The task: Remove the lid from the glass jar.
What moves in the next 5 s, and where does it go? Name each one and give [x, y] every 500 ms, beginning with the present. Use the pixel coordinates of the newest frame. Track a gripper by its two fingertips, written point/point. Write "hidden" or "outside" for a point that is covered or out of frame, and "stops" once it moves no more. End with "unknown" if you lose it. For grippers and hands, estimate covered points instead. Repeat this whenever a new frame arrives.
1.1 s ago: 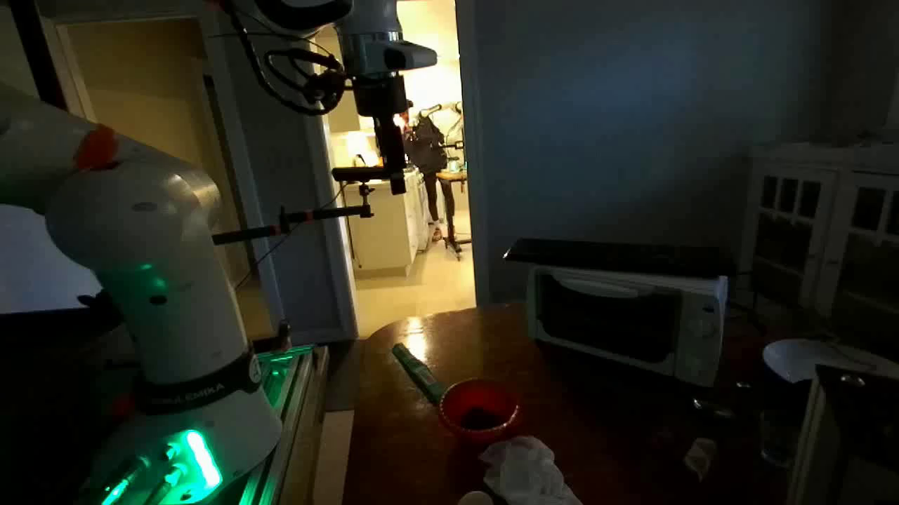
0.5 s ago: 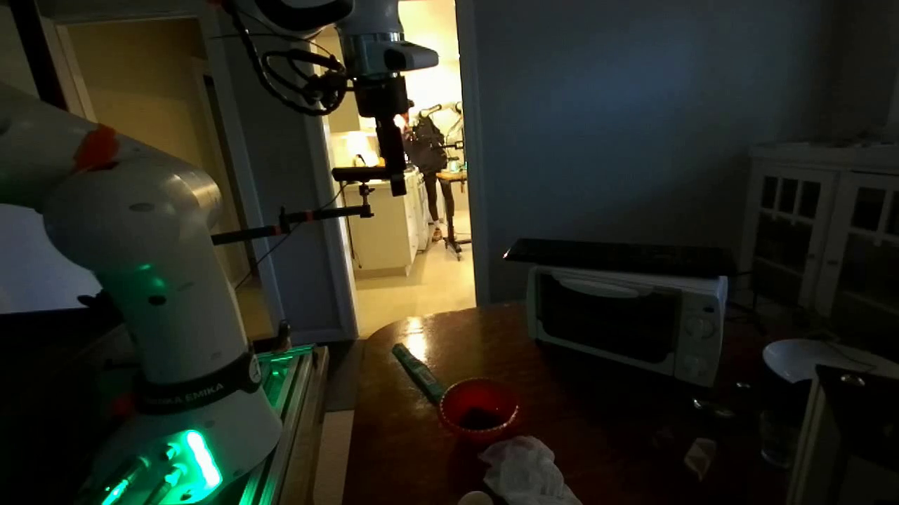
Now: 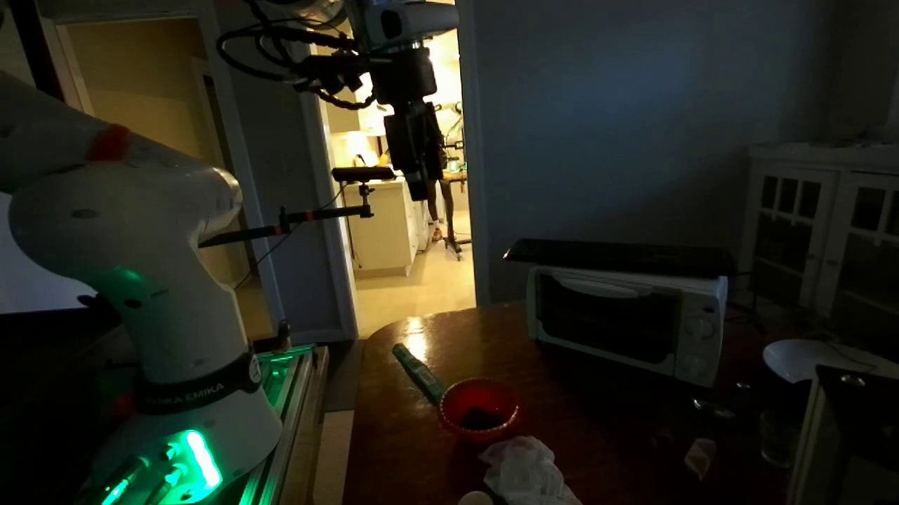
gripper: [423, 201]/[437, 182] [447, 220]/[479, 198] [461, 261]/[496, 235] [491, 300]/[520, 269] [494, 309]/[523, 277] [508, 383]/[538, 342] [477, 475]/[520, 426] outside/[505, 476] outside/[506, 470] outside/[505, 474] outside/[506, 488]

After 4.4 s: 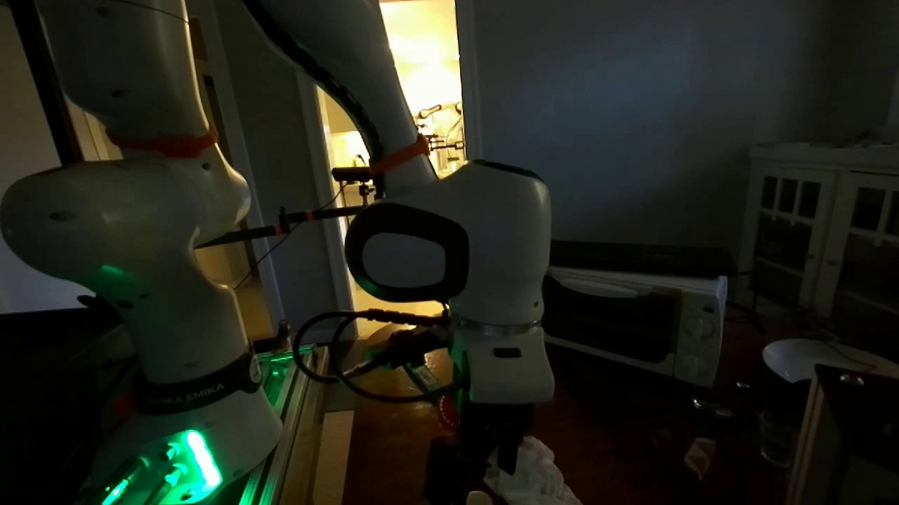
gripper: outside/[504, 472] outside/[506, 487] outside/[503, 494] outside/[502, 504] outside outside/[507, 503] outside/[515, 486] outside outside outside outside

